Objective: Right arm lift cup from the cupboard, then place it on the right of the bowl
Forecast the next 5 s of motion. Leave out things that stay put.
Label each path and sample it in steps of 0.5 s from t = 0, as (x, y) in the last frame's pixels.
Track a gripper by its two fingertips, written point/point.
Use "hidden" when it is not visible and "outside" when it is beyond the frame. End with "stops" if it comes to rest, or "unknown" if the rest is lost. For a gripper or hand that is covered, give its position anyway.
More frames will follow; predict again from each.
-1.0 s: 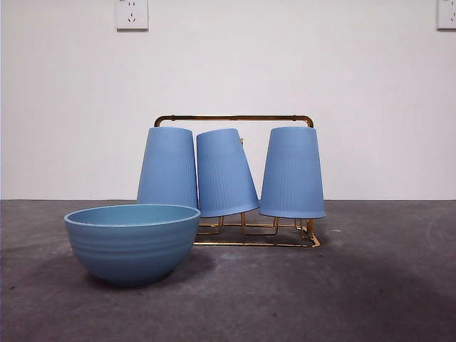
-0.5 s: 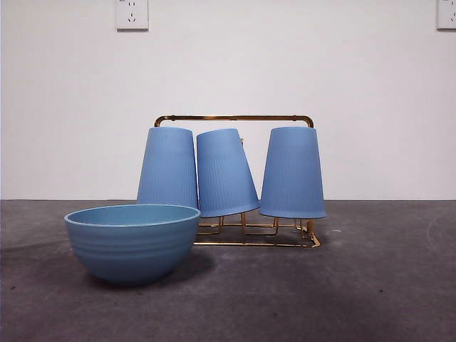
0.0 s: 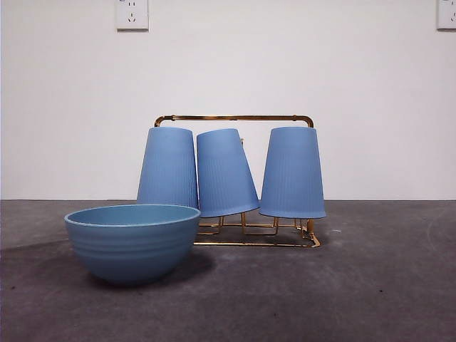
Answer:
blue ribbed cup: (292, 173) (292, 173) (292, 173) (292, 173) (292, 173) (292, 173) (293, 173) (296, 169) (304, 71) (296, 45) (261, 102)
left gripper: outside outside (73, 0)/(35, 1) (73, 0)/(34, 3) (73, 0)/(34, 4) (73, 0)/(35, 4) (79, 0)/(40, 16) (81, 0)/(42, 22) (107, 20)/(66, 66) (148, 50)/(110, 110) (195, 65)/(169, 143)
right gripper: outside outside outside (356, 0)/(398, 18) (322, 27)/(373, 53) (282, 95)/(338, 110) (273, 151)/(324, 152) (275, 147)/(321, 143) outside outside (272, 54)/(312, 106)

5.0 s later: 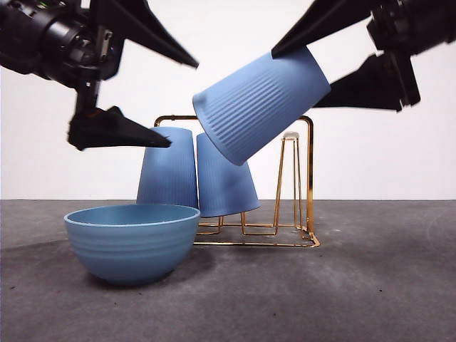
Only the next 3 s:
blue ribbed cup: (260, 104) (219, 132) (209, 117) (209, 131) (222, 155) (235, 201) (239, 215)
left gripper: (197, 66)/(171, 144) (207, 41)/(189, 122) (207, 76)/(202, 88) (217, 95)/(210, 102) (244, 127)/(236, 131) (263, 182)/(253, 181) (267, 199)/(258, 196)
right gripper: (272, 54)/(312, 106) (240, 85)/(264, 145) (236, 66)/(268, 150) (308, 31)/(345, 106) (391, 20)/(445, 81) outside outside

